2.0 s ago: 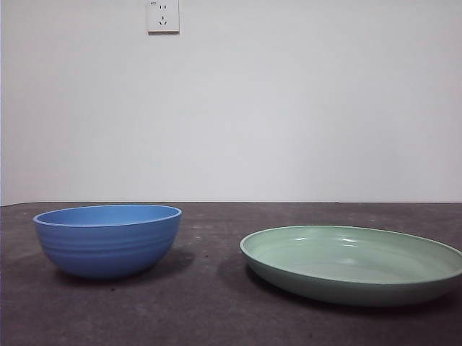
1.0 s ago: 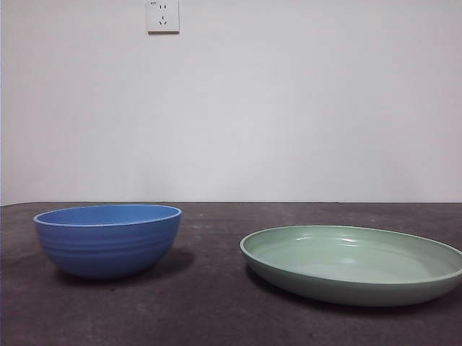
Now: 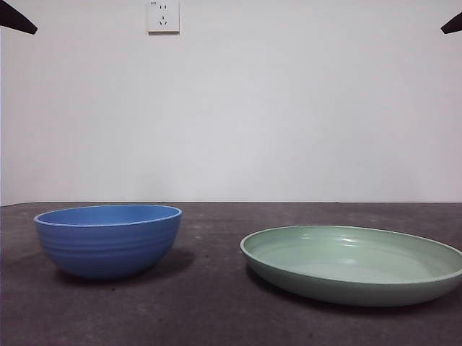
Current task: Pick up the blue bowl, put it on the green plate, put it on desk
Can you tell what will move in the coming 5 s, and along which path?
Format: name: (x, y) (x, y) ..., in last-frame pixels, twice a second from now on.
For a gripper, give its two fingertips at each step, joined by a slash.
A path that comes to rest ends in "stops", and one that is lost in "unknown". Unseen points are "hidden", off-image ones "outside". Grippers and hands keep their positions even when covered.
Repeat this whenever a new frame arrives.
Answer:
blue bowl: (108, 241) (108, 241) (108, 241) (108, 241) (108, 238) (113, 226) (173, 164) (262, 140) (335, 218) (352, 240) (353, 241)
left gripper: (37, 30)/(34, 34) (72, 60)/(15, 107) (82, 148)/(4, 190) (88, 210)/(9, 243) (75, 224)/(31, 241) (63, 220)/(52, 221) (126, 158)/(118, 160) (213, 142)/(205, 146) (276, 209)/(268, 212) (302, 217)/(274, 223) (301, 102)/(233, 130)
right gripper: (441, 29)/(445, 33) (445, 34)/(449, 39) (448, 38)/(452, 42) (449, 39)/(453, 43) (450, 39)/(454, 43) (450, 38)/(455, 43) outside outside outside outside outside

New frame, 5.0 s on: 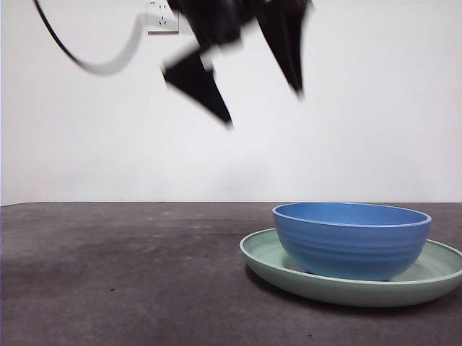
blue bowl: (353, 241) (353, 241) (353, 241) (353, 241) (353, 241) (353, 241) (353, 241) (353, 241) (351, 241) (279, 213) (209, 232)
green plate: (353, 265) (353, 265) (353, 265) (353, 265) (353, 265) (353, 265) (353, 265) (353, 265) (352, 266) (282, 237) (210, 255)
right gripper: outside outside outside outside outside (433, 195)/(461, 205) (426, 229)/(461, 239) (421, 257)/(450, 262) (421, 260)/(432, 260) (355, 225)/(365, 224) (292, 248)/(303, 247)

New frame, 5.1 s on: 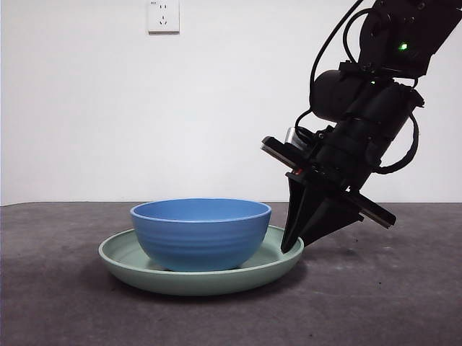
right gripper: (284, 252)/(295, 251) (307, 189)/(353, 203) (365, 92)/(446, 106) outside outside outside outside outside outside outside outside

